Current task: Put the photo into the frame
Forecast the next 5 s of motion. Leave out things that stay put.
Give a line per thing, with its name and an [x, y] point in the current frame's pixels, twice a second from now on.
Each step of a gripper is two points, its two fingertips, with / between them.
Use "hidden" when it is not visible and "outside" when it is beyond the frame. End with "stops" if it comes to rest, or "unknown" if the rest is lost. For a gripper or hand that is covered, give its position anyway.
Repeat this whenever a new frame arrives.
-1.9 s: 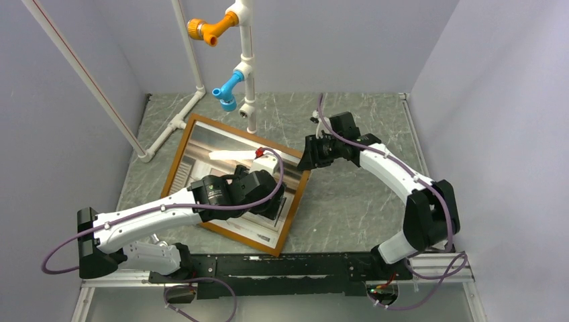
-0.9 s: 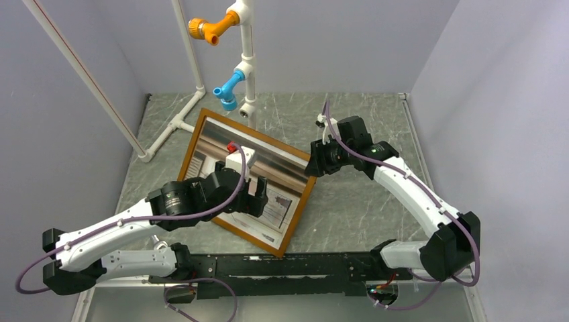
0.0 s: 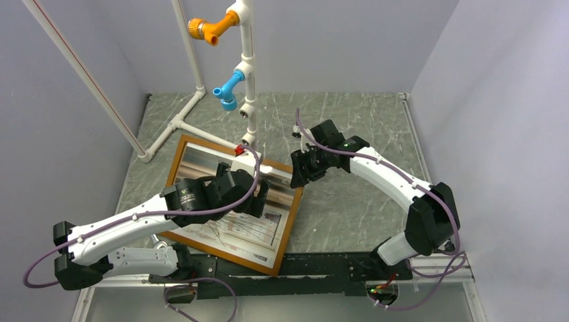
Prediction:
wooden picture frame with plant photo: [230, 203] [240, 202] [245, 201] [245, 201] [245, 201] [247, 204] [263, 203] [279, 204] [279, 204] [279, 204] [289, 192]
robot's left gripper: [236, 189]/[264, 200] [236, 189]/[263, 200] [235, 191]/[263, 202] [235, 192]/[262, 202] [235, 194]/[263, 203] [234, 194]/[262, 203] [234, 194]/[262, 203] [228, 204]/[255, 212] [208, 221]/[235, 219] [216, 224]/[240, 220] [233, 230]/[257, 231]
robot's right gripper: [293, 187]/[301, 184] [299, 188]/[309, 185] [316, 186]/[333, 180] [314, 185]/[337, 185] [297, 215]/[318, 219] [297, 217]/[303, 218] [317, 205]/[323, 206] [337, 186]/[349, 187] [328, 177]/[350, 181] [322, 199]/[342, 206] [326, 175]/[345, 182]

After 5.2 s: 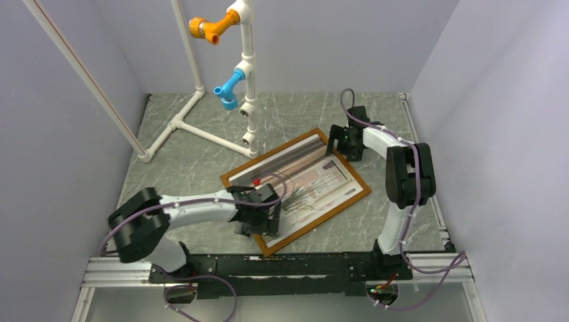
wooden picture frame with plant photo: [294, 186] [306, 175] [306, 175] [306, 175] [302, 179] [305, 174] stops
robot's left gripper: [251, 234]/[275, 237] [280, 229]/[304, 229] [263, 220]/[289, 221] [255, 215]/[282, 217] [234, 214]/[259, 213] [230, 208]/[254, 206] [242, 207]/[264, 206] [257, 210]/[278, 211] [263, 215]/[285, 216] [248, 198]/[268, 197] [189, 177]/[215, 174]
robot's right gripper: [324, 155]/[344, 160] [327, 134]/[349, 140] [336, 200]/[359, 210] [330, 203]/[346, 211] [339, 198]/[341, 199] [339, 181]/[358, 184] [330, 192]/[351, 199] [329, 179]/[350, 185] [330, 173]/[351, 178] [337, 172]/[361, 177] [349, 171]/[374, 176]

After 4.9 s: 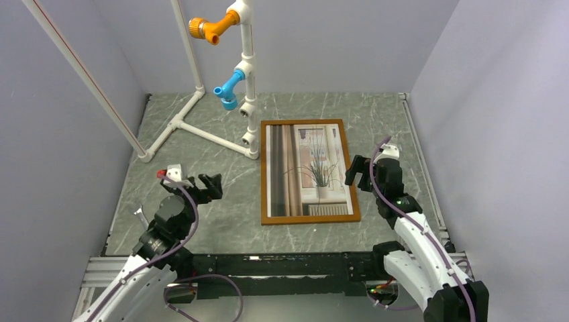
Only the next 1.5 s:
robot's left gripper: [195, 177]/[220, 174] [175, 182]/[202, 179] [169, 163]/[196, 160] [167, 160]/[193, 157]
robot's right gripper: [348, 171]/[372, 176] [360, 177]/[385, 181] [369, 160]/[393, 166] [364, 156]/[388, 160]

